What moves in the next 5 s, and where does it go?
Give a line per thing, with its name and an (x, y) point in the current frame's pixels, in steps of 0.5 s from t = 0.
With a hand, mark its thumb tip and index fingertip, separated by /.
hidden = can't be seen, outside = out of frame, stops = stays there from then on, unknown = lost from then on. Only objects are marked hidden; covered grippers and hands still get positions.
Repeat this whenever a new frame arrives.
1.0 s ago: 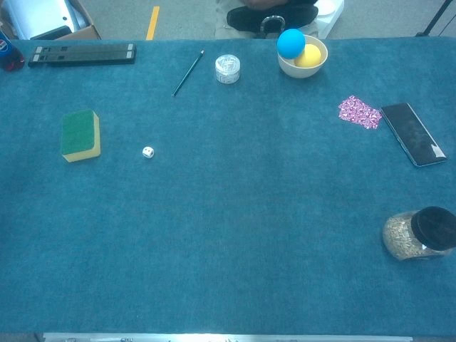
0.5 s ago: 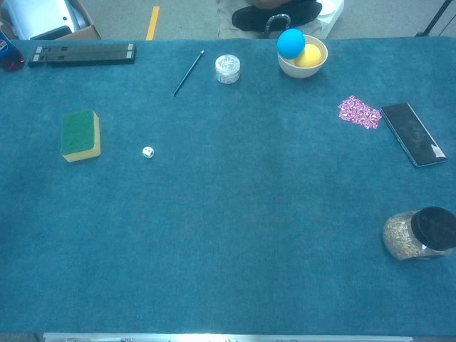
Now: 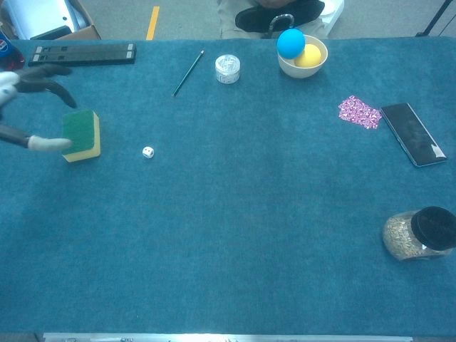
small white die: (148, 152) (148, 152) (148, 152) (148, 152) (147, 153) (143, 155) (134, 157) (132, 159) (132, 159) (136, 162) (139, 166)
robot hand: (71, 143)/(75, 106) (117, 126)/(122, 125) (150, 133)/(149, 132) (156, 143)/(152, 141) (157, 149)/(151, 147) (151, 150)/(146, 148) (138, 150)/(135, 148) (133, 148)/(132, 145) (130, 148)/(128, 145) (134, 155)/(131, 153) (135, 165)/(133, 161)
human hand on the left: outside outside (304, 1)/(305, 5) (296, 3)/(299, 8) (274, 6)/(278, 11) (254, 9)/(259, 14) stops
human hand on the right: outside outside outside (306, 1)/(299, 7) (296, 2)/(288, 10) (283, 2)/(275, 12) stops

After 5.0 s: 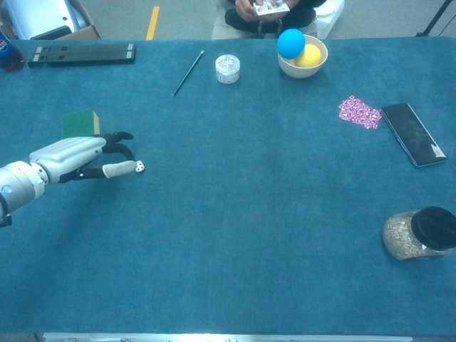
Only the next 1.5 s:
robot hand: (135, 165)/(133, 161) (135, 167)/(134, 163) (125, 151)/(124, 142) (110, 133)/(110, 116)
human hand on the left: (254, 9)/(259, 15) (255, 8)/(260, 14) (259, 7)/(263, 12) (262, 7)/(267, 11)

